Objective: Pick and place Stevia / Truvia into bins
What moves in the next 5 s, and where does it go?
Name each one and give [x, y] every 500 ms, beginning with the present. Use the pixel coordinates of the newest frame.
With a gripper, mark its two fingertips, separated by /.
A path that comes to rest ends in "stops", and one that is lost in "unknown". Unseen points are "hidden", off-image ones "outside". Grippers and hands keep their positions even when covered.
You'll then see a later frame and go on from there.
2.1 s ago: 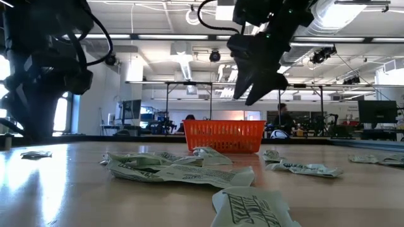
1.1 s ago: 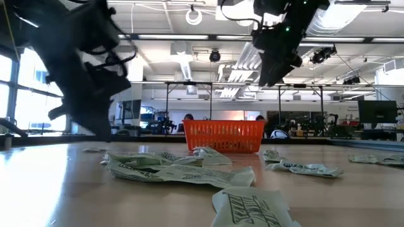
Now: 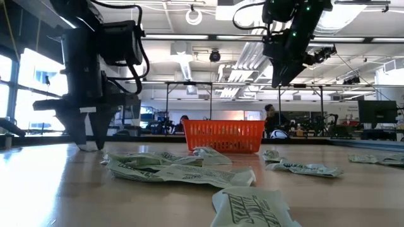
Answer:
white sweetener packet: [89, 146] [137, 119] [208, 108] hidden hidden hidden hidden hidden hidden hidden hidden
white sweetener packet: [364, 159] [364, 159] [364, 159] [364, 159] [361, 158] [355, 157] [332, 143] [254, 92] hidden hidden hidden
robot's left gripper: [84, 156]/[103, 156] [145, 120]/[147, 120] [211, 109]/[214, 106] [176, 103]/[184, 96] [148, 94]/[154, 88] [145, 95]/[152, 89] [136, 96]/[142, 91] [112, 115]/[117, 111] [113, 137]/[113, 126] [147, 147]/[149, 138] [139, 171]/[146, 169]
robot's right gripper: [273, 88]/[282, 87] [279, 84]/[286, 85] [287, 82]/[288, 84] [345, 123]/[340, 127] [375, 138]/[342, 134] [385, 169]/[347, 162] [335, 161]/[334, 161] [243, 104]/[244, 104] [236, 115]/[238, 117] [284, 115]/[282, 114] [280, 113]/[281, 111]

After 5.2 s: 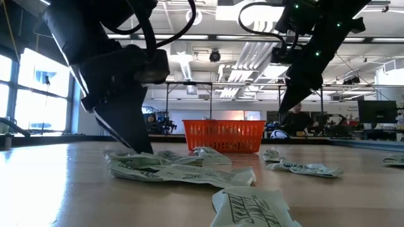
white sweetener packet: [128, 156] [127, 145] [163, 76] [199, 92] hidden hidden hidden hidden hidden hidden hidden
white sweetener packet: [166, 155] [155, 152] [150, 151] [150, 151] [150, 151] [151, 146] [161, 124] [168, 106] hidden hidden hidden
robot's left gripper: [138, 176]/[142, 178] [140, 151]/[141, 151] [176, 80]/[177, 79] [217, 104]/[219, 100] [165, 114]/[177, 108] [141, 148]/[162, 146] [137, 157]/[146, 159] [194, 96]/[196, 96] [208, 121]/[215, 118] [170, 99]/[176, 96] [145, 115]/[147, 114]
robot's right gripper: [278, 113]/[280, 109] [276, 113]/[281, 110] [270, 105]/[277, 102] [270, 105]/[277, 102] [272, 106]/[279, 103] [274, 109]/[282, 106] [275, 110]/[282, 107] [275, 97]/[284, 95] [310, 114]/[303, 113] [348, 126]/[345, 132] [403, 150]/outside

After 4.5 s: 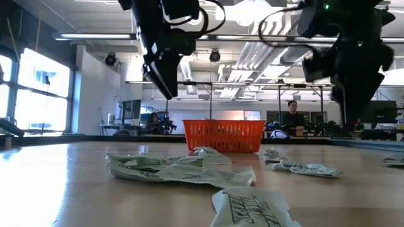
white sweetener packet: [395, 158] [395, 158] [386, 154] [380, 151] hidden hidden hidden hidden hidden hidden hidden
white sweetener packet: [397, 163] [397, 163] [397, 163] [397, 163] [397, 163] [397, 163] [397, 163] [396, 163] [390, 162] [327, 144] [232, 116]
robot's left gripper: [170, 99]/[176, 96] [145, 115]/[147, 114] [135, 111]/[136, 109] [131, 110]/[132, 109] [119, 109]/[124, 104] [112, 112]/[117, 107] [115, 111]/[119, 105] [122, 108]/[129, 100] [122, 108]/[128, 101] [111, 112]/[114, 107] [113, 112]/[114, 106]
robot's right gripper: [348, 126]/[345, 132] [403, 150]/outside outside [309, 132]/[310, 132] [229, 114]/[230, 115] [233, 102]/[248, 106] [342, 123]/[333, 125] outside/[389, 167] outside/[390, 179] [299, 121]/[299, 121] [229, 119]/[231, 119]

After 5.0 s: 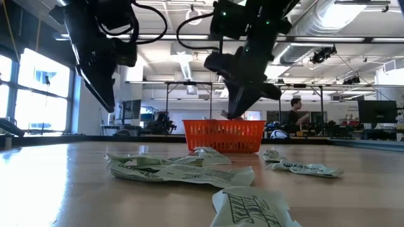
white sweetener packet: hidden hidden hidden hidden hidden hidden hidden [290, 97] [229, 112] hidden hidden
robot's left gripper: [113, 112]/[114, 106] [117, 110]/[124, 101] [137, 88]/[150, 69] [137, 83]/[151, 62] [136, 84]/[150, 65] [136, 84]/[150, 65] [125, 89]/[138, 70] [126, 89]/[135, 71] [130, 88]/[137, 73] [136, 84]/[145, 67] [148, 74]/[160, 53]
robot's right gripper: [229, 119]/[231, 119] [233, 113]/[241, 116] [380, 91]/[338, 99] outside outside outside outside [286, 102]/[286, 102] [227, 113]/[227, 113] [232, 114]/[236, 114] [311, 115]/[292, 112]

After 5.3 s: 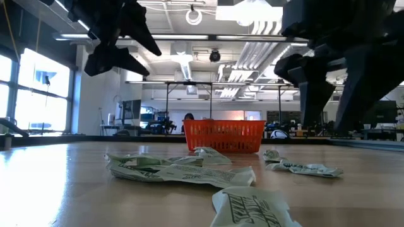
white sweetener packet: [273, 156] [273, 156] [284, 156] [271, 126] [234, 101] [227, 119] stops
white sweetener packet: [305, 169] [305, 169] [305, 169] [305, 169] [305, 169] [305, 169] [305, 169] [305, 169] [298, 170] [286, 160] [249, 115]
robot's left gripper: [148, 76]/[162, 54] [147, 82]/[161, 61] [147, 83]/[161, 63] [147, 83]/[161, 63] [151, 87]/[164, 69] [166, 110]/[176, 93] [192, 125]/[213, 103] [191, 113]/[216, 93] [123, 123]/[137, 113] [97, 108]/[105, 103] [99, 111]/[110, 99]
robot's right gripper: [333, 131]/[303, 128] [279, 155]/[255, 146] [293, 164]/[274, 159] [274, 133]/[274, 133] [223, 102]/[225, 103] [268, 104]/[268, 106] [308, 118]/[301, 119] [333, 130]/[309, 131] [301, 176]/[282, 167] [278, 181]/[278, 178] [236, 89]/[237, 89]

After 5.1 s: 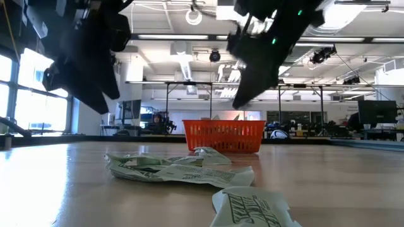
white sweetener packet: [241, 105] [222, 119] [222, 118] [222, 118] [222, 118] hidden hidden hidden [218, 122] stops
white sweetener packet: [211, 156] [211, 156] [211, 156] [211, 156] [205, 156] [202, 156] [202, 155] [201, 155] [233, 154] [246, 154] [246, 154]
robot's left gripper: [106, 113]/[118, 97] [138, 98]/[155, 73] [175, 112]/[197, 87] [190, 163]/[218, 155] [173, 103]/[175, 102] [203, 105]/[210, 100] [112, 78]/[127, 65] [36, 69]/[52, 49] [33, 76]/[46, 63] [50, 80]/[59, 70] [53, 80]/[62, 70]
robot's right gripper: [233, 104]/[234, 105] [227, 111]/[231, 112] [249, 101]/[251, 99] [265, 108]/[269, 104] [275, 94]/[278, 91] [282, 86]/[285, 85] [264, 97]/[247, 98] [196, 160]/[188, 154] [232, 156]/[231, 155] [227, 81]/[227, 81] [252, 134]/[228, 128]

